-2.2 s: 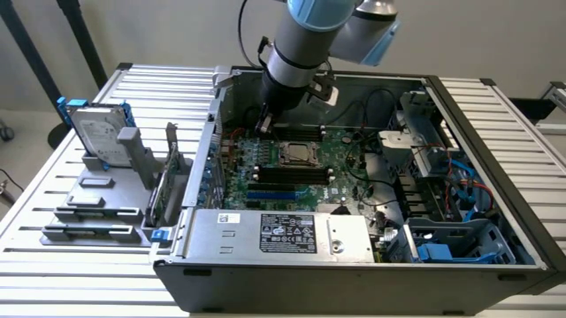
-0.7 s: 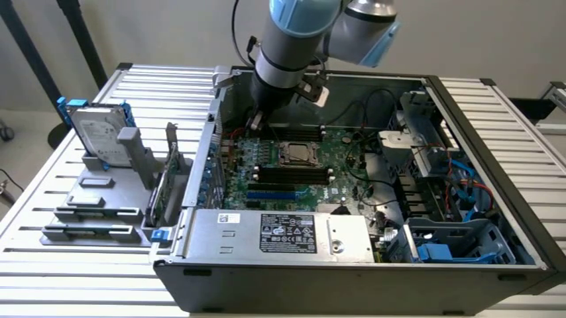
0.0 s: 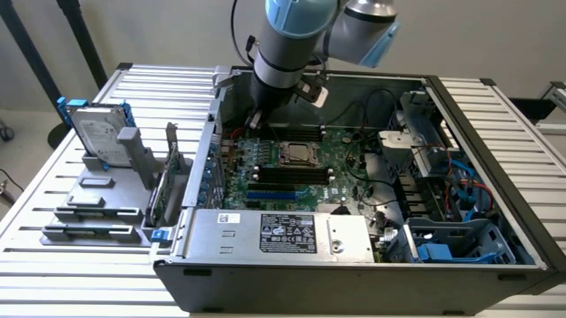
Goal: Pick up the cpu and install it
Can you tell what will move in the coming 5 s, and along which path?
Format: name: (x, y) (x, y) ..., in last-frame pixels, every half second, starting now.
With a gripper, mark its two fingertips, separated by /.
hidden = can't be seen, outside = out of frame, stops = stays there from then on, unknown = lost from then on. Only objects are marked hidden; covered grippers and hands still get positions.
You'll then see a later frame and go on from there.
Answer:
thin metal CPU socket lever: (275, 134) (275, 134) (275, 134) (276, 134) (280, 133) (286, 133) (291, 133) stops
gripper: (260, 129)/(260, 129) (259, 127)/(259, 127) (262, 126)/(262, 126) (265, 125)/(265, 125) (269, 124)/(269, 124) (272, 124)/(272, 124) (274, 126)/(274, 125) (275, 128)/(275, 128) (278, 131)/(278, 130) (280, 133)/(280, 133) (282, 134)/(282, 134)

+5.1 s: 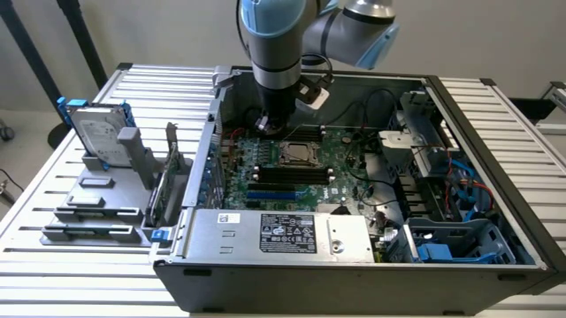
gripper: (282, 134)/(282, 134) (282, 135)/(282, 135) (282, 137)/(283, 136) (283, 138)/(283, 137) (283, 138)/(284, 138) (284, 139)/(285, 139) (286, 140)/(286, 139) (287, 140)/(287, 140) stops

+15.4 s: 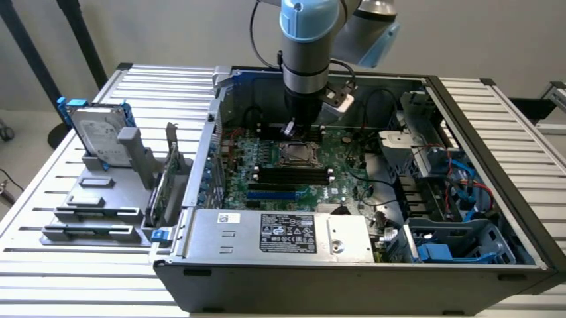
gripper: (303, 142)/(303, 142) (304, 143)/(304, 143) (305, 143)/(305, 143) (306, 143)/(306, 143) (306, 141)/(306, 141) (305, 140)/(306, 140) (303, 143)/(303, 143) (301, 145)/(301, 145) (297, 147)/(298, 146) (294, 147)/(294, 147) (289, 148)/(289, 148)

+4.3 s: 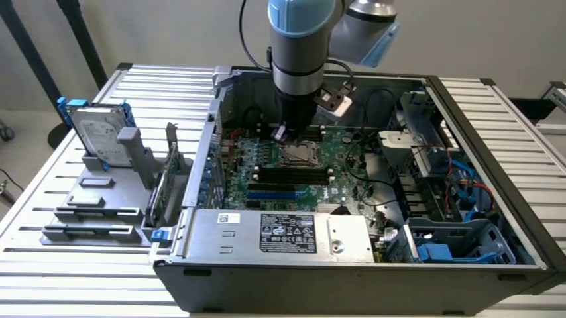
gripper: (296, 147)/(296, 147) (290, 148)/(291, 148) (288, 147)/(288, 147) (287, 146)/(287, 145) (285, 147)/(285, 147) (284, 150)/(284, 150) (284, 152)/(284, 152) (282, 154)/(282, 154) (281, 155)/(282, 155) stops

